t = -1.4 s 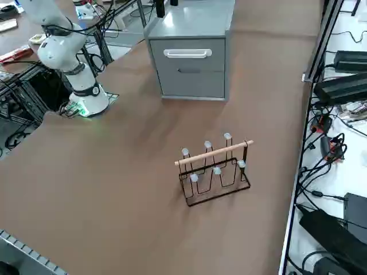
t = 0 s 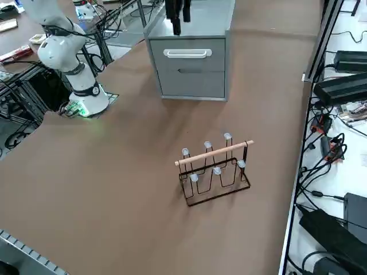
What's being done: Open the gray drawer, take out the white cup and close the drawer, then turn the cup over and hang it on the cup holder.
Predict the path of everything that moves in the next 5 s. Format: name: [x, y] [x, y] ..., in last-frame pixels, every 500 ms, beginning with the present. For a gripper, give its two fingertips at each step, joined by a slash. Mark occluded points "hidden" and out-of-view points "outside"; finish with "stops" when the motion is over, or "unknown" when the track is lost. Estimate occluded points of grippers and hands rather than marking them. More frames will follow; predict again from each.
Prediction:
gray drawer with white handle: [188, 53] [188, 53] [188, 53] [188, 53] [188, 53] [188, 53] [187, 55] [183, 63] [179, 70] [178, 73] [178, 73]
gripper: [178, 35]/[188, 23] [183, 50]/[190, 35] [188, 62]/[194, 46] [190, 65]/[194, 48] [189, 70]/[192, 53] [191, 72]/[193, 55] [191, 77]/[191, 59] [184, 97]/[183, 77] [179, 106]/[177, 86] [176, 109]/[173, 90] [171, 82]/[174, 61]

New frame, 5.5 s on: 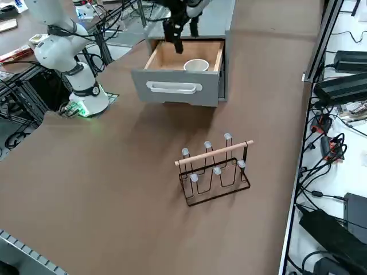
white cup with black handle: [196, 73] [196, 73] [196, 73] [196, 73] [197, 73] [190, 65] [181, 54] [173, 43] [167, 88] [162, 134] [159, 157]
gripper: [180, 53]/[195, 37] [184, 52]/[205, 44] [183, 61]/[205, 59] [181, 62]/[202, 65] [185, 65]/[203, 69] [193, 64]/[195, 65] [183, 43]/[185, 43] [159, 38]/[161, 38] [141, 81]/[142, 81] [150, 141]/[151, 141] [149, 155]/[150, 155]

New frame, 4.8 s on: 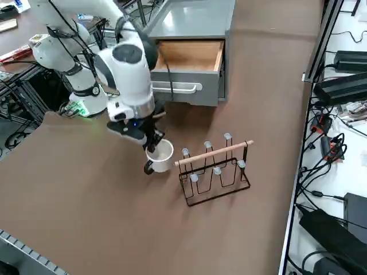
gray drawer with white handle: [178, 73] [178, 73] [178, 73] [178, 73] [178, 73] [179, 73] [180, 71] [183, 64] [186, 58] [187, 56] [188, 54]
gripper: [149, 150]/[150, 150] [149, 156]/[151, 157] [144, 146]/[156, 151] [130, 104]/[156, 108] [143, 94]/[167, 89] [164, 92]/[168, 91] [171, 87]/[173, 86] [182, 73]/[183, 73] [187, 61]/[188, 61] [190, 53]/[191, 53] [192, 50]/[193, 50]

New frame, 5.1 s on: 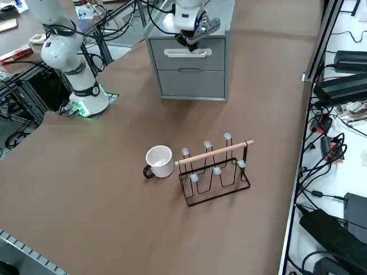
gripper: [193, 49]/[193, 49] [169, 52]/[170, 51] [134, 88]/[136, 85] [118, 139]/[118, 133] [119, 167]/[115, 153] [124, 173]/[114, 152] [138, 179]/[127, 162] [142, 178]/[130, 164] [148, 177]/[136, 163] [153, 179]/[141, 165] [154, 176]/[145, 164]

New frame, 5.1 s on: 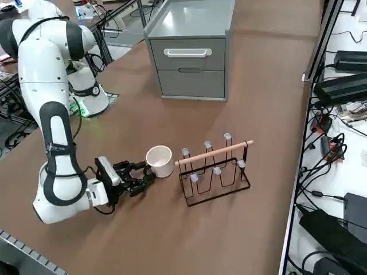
white cup with black handle: [159, 162] [160, 160] [151, 158] [132, 155] [125, 148] [129, 139] [141, 126] [155, 118] [162, 118] [162, 117] [165, 119]
gripper: [155, 175]/[146, 163] [155, 172]/[148, 163] [155, 168]/[152, 164] [131, 162]/[128, 158] [102, 155]/[99, 150] [114, 139]/[111, 134] [138, 118]/[134, 113] [169, 101]/[165, 98] [165, 105]/[161, 102] stops

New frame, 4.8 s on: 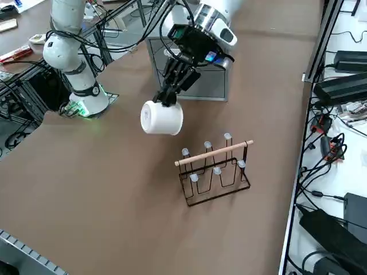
white cup with black handle: [162, 117] [168, 121] [174, 125] [182, 125] [191, 120] [198, 123] [204, 126] [205, 130] [206, 133] stops
gripper: [163, 104]/[161, 101] [166, 108]/[163, 106] [171, 118]/[166, 118] [185, 105]/[180, 106] [193, 104]/[187, 105] [201, 106]/[195, 107] [206, 112]/[200, 113] [208, 114]/[202, 115] [208, 117]/[202, 118] stops

